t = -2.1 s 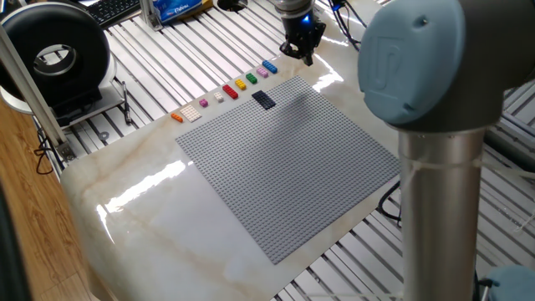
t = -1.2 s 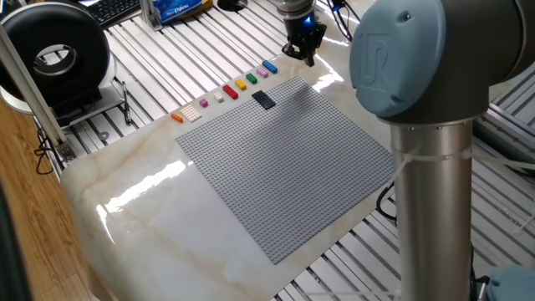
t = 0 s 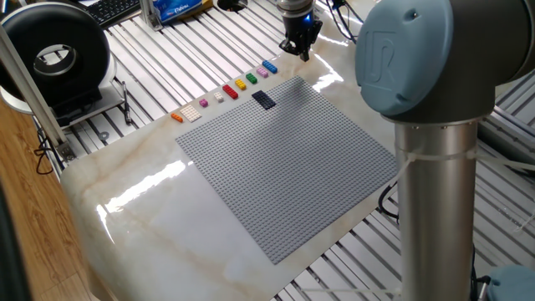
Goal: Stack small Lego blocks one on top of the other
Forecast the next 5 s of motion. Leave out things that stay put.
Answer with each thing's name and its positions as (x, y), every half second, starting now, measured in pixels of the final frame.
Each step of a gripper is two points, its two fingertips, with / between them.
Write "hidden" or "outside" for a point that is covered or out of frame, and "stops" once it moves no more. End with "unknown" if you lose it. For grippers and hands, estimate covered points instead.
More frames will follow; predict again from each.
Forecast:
gripper: (303, 61)/(303, 61) (292, 58)/(293, 57) (279, 59)/(287, 54) (270, 61)/(283, 52) (268, 61)/(283, 51) (267, 63)/(284, 50) (265, 63)/(280, 51) (264, 64)/(279, 53) (263, 65)/(277, 56) (262, 67)/(275, 58) (263, 68)/(275, 60)

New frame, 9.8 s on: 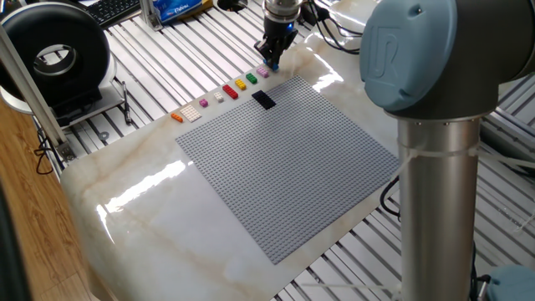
blue Lego brick: (271, 64) (270, 62) (265, 69) (262, 78) (260, 86) (262, 92) (264, 95) (266, 97) stops
gripper: (269, 66)/(272, 65) (267, 66)/(270, 64) (261, 72)/(264, 70) (255, 82)/(258, 80) (257, 89)/(260, 88) (258, 94)/(261, 92) (260, 97)/(263, 95) stops

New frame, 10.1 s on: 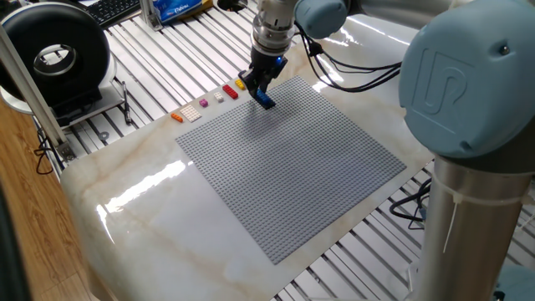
gripper: (250, 97)/(261, 92) (254, 94)/(262, 90) (257, 93)/(260, 92) (258, 96)/(261, 95) (261, 97)/(264, 96) (264, 92)/(267, 91) (261, 81)/(264, 80) (255, 74)/(263, 69) (251, 72)/(263, 65) stops

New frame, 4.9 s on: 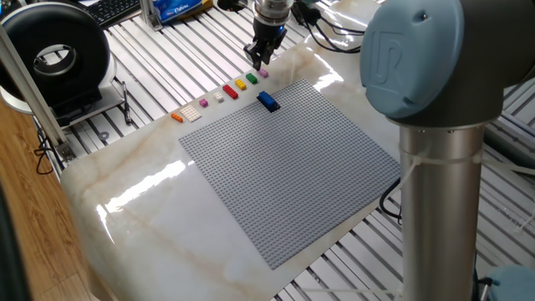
light pink Lego brick: (262, 72) (262, 72) (262, 72) (262, 72) (263, 71) (261, 72) (259, 80) (262, 87) (267, 92) (269, 96) (269, 96)
gripper: (254, 70)/(264, 65) (254, 72)/(264, 67) (254, 74)/(263, 70) (256, 75)/(262, 72) (259, 73)/(261, 72) (257, 73)/(259, 72) (254, 82)/(257, 81) (258, 89)/(261, 88) (262, 94)/(266, 93) (264, 97)/(267, 96) (265, 99)/(268, 97)

